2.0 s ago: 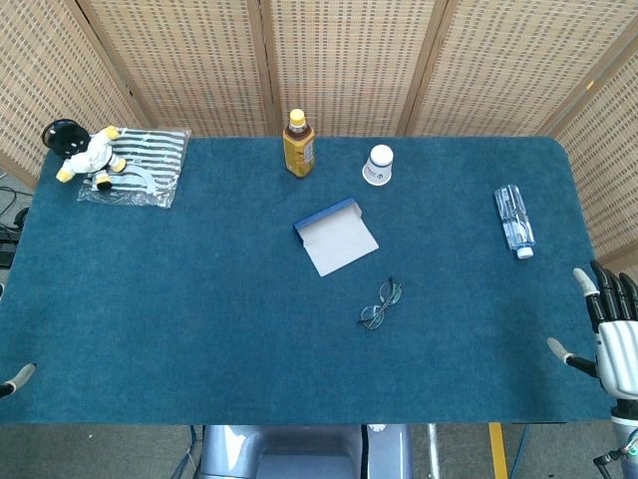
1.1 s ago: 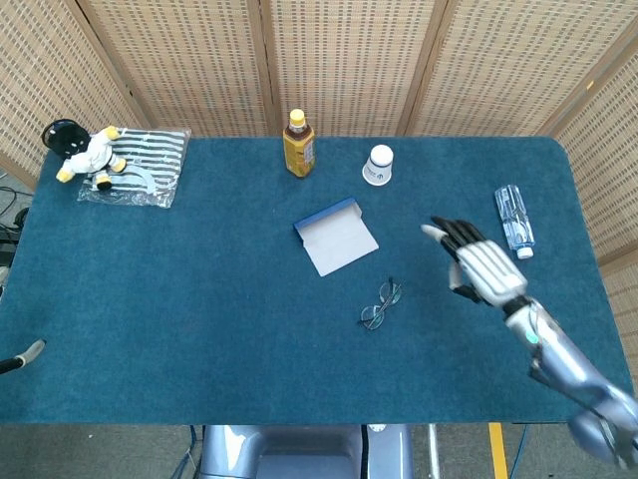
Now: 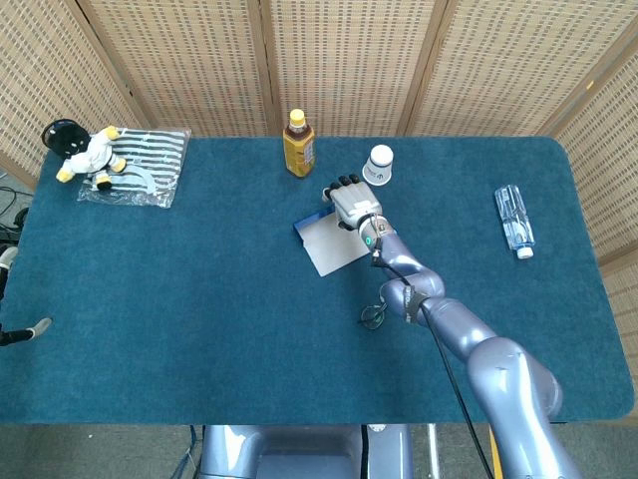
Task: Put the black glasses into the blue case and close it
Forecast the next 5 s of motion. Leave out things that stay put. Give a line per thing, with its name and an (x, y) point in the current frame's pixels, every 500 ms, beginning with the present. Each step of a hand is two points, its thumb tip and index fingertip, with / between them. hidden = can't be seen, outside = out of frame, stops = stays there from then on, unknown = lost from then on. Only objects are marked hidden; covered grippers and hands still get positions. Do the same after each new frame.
blue glasses case: (336, 237) (336, 238) (344, 244) (345, 255) stops
left hand: (51, 319)/(16, 249) (46, 316)/(12, 246) (51, 318)/(16, 249) (56, 322)/(24, 251) (59, 322)/(29, 250) (61, 323)/(32, 251) stops
right hand: (338, 219)/(325, 199) (329, 230)/(315, 213) (356, 230)/(342, 210) (372, 243)/(355, 222) (376, 230)/(357, 190) (393, 270)/(367, 230) (398, 321)/(370, 296) (389, 313)/(365, 293) (384, 313)/(361, 295) stops

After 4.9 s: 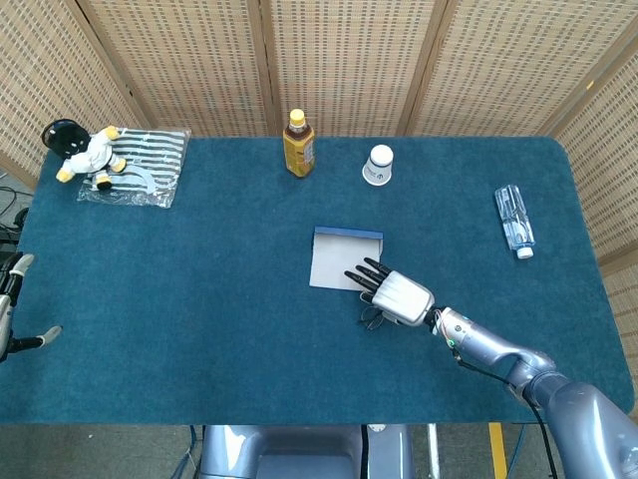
black glasses: (381, 304) (380, 304) (375, 301) (352, 281) (346, 266) (342, 261) (344, 256) (347, 257) (348, 257) (348, 257) (348, 252)
left hand: (61, 326)/(33, 255) (62, 326)/(36, 255) (62, 325)/(36, 255) (61, 325)/(34, 255) (56, 325)/(28, 255) (54, 325)/(25, 254) (52, 324)/(21, 253) stops
right hand: (380, 312)/(363, 299) (378, 312)/(366, 301) (374, 310)/(362, 301) (348, 285)/(338, 272) (351, 269)/(336, 252) (348, 263)/(334, 246) (350, 258)/(337, 241) (354, 258)/(341, 236) (357, 259)/(340, 222) (348, 258)/(325, 205) (345, 253)/(323, 195)

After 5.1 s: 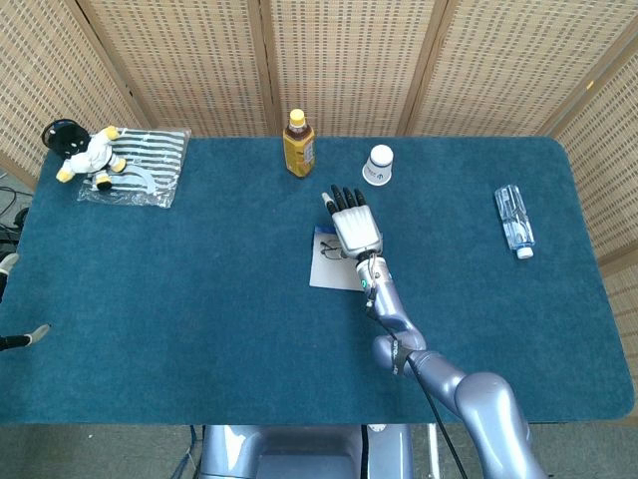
blue glasses case: (346, 259) (346, 259) (346, 259) (346, 259) (346, 259) (346, 259) (347, 255) (347, 250) (347, 246) (347, 246) (349, 261)
black glasses: (348, 250) (350, 243) (352, 244) (352, 244) (352, 244) (352, 244) (352, 242) (351, 239) (350, 237) (350, 239) (350, 253)
left hand: (49, 325)/(18, 254) (51, 326)/(20, 255) (56, 331)/(27, 258) (52, 331)/(23, 258) (52, 329)/(23, 257) (54, 328)/(25, 257) (55, 328)/(26, 257) stops
right hand: (344, 251)/(323, 194) (349, 243)/(332, 182) (341, 279)/(321, 235) (345, 288)/(322, 245) (341, 295)/(319, 257) (343, 292)/(321, 253) (345, 287)/(322, 247) (346, 279)/(325, 239) (347, 274)/(334, 244) (346, 270)/(340, 251) (351, 283)/(346, 264)

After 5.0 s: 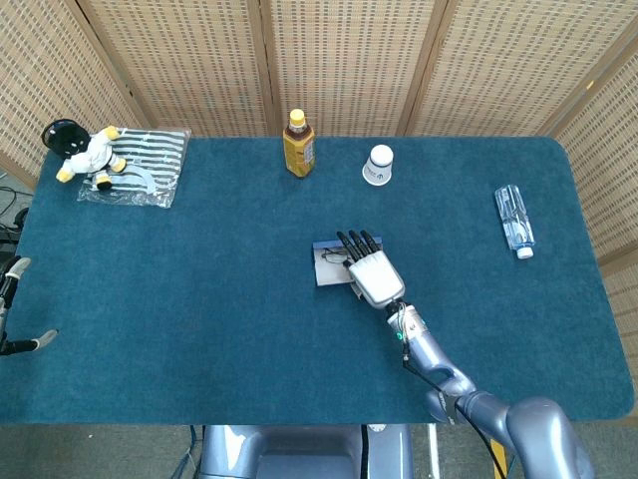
blue glasses case: (349, 261) (348, 303) (352, 299) (351, 284) (352, 269) (350, 261) (353, 253) (352, 253) (352, 253) (353, 255) (354, 258)
black glasses: (350, 253) (349, 296) (352, 294) (350, 283) (351, 268) (349, 260) hidden hidden hidden hidden hidden
right hand: (351, 283)/(346, 264) (354, 323)/(345, 304) (358, 316)/(348, 300) (356, 299)/(343, 282) (354, 284)/(339, 270) (353, 274)/(337, 255) (354, 264)/(333, 235) (351, 262)/(322, 214) (357, 272)/(325, 228) (356, 276)/(325, 232) (352, 277)/(327, 237)

